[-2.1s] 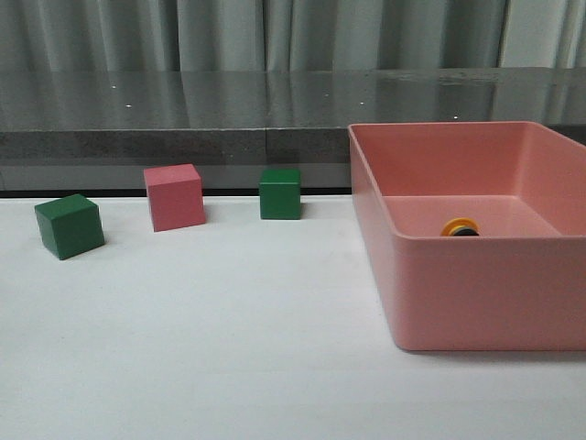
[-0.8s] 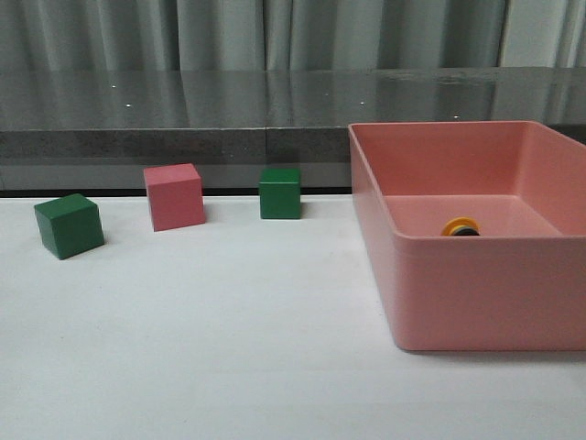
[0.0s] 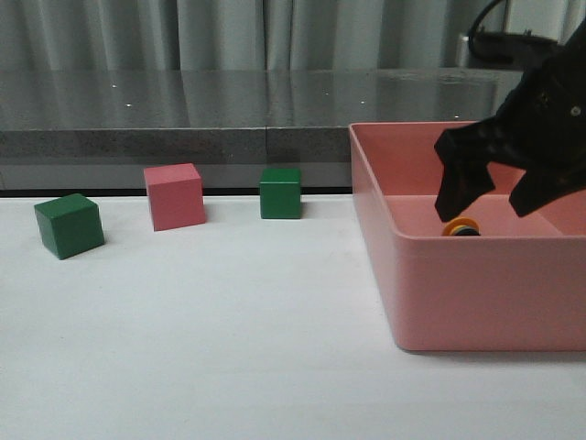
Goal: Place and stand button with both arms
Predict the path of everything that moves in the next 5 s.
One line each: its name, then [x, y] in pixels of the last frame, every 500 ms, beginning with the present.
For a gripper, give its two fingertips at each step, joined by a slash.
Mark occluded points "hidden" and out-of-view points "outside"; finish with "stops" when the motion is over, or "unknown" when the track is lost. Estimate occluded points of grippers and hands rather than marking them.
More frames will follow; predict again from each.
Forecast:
yellow-capped push button: [466, 240] [442, 217] [321, 91] [277, 156] [232, 221] [188, 286] stops
robot's right gripper: [456, 210]/[516, 209] [463, 271]/[502, 269] [321, 114]/[349, 103] [177, 268]/[184, 238] [185, 300]/[195, 259] [259, 94]/[261, 93] outside outside stops

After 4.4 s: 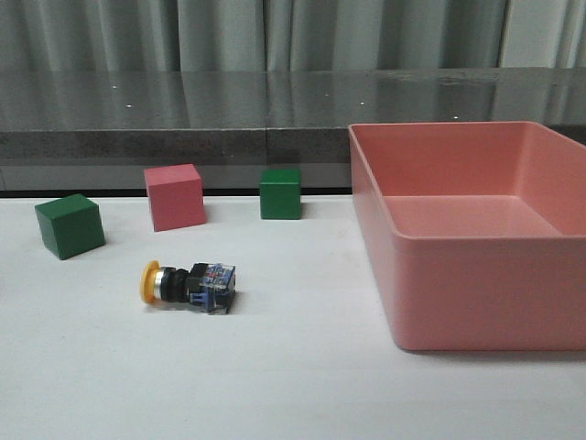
yellow-capped push button: [188, 286] [188, 286] [188, 286] [188, 286] [188, 286] [189, 286] [175, 250] [151, 191] [140, 219] [147, 245] [149, 251]
robot's left gripper: outside outside [106, 138]/[111, 166] [158, 180]/[162, 201] [184, 215]/[173, 241] [184, 275]/[173, 301] [184, 290]/[177, 306] [139, 168]/[124, 190] [136, 198]/[117, 221] [141, 225]/[126, 249] [165, 194]/[143, 243]

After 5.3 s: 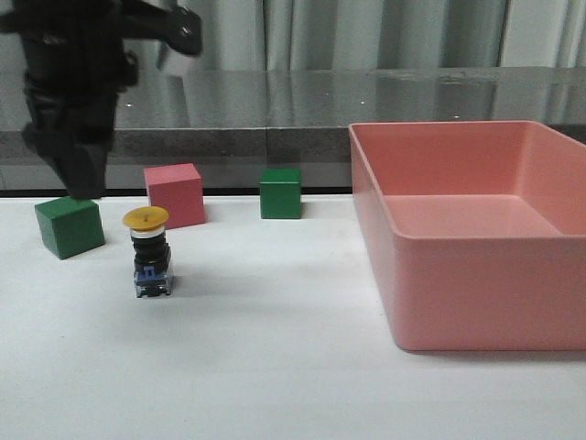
robot's left gripper: [98, 158]/[87, 197] outside outside outside stops

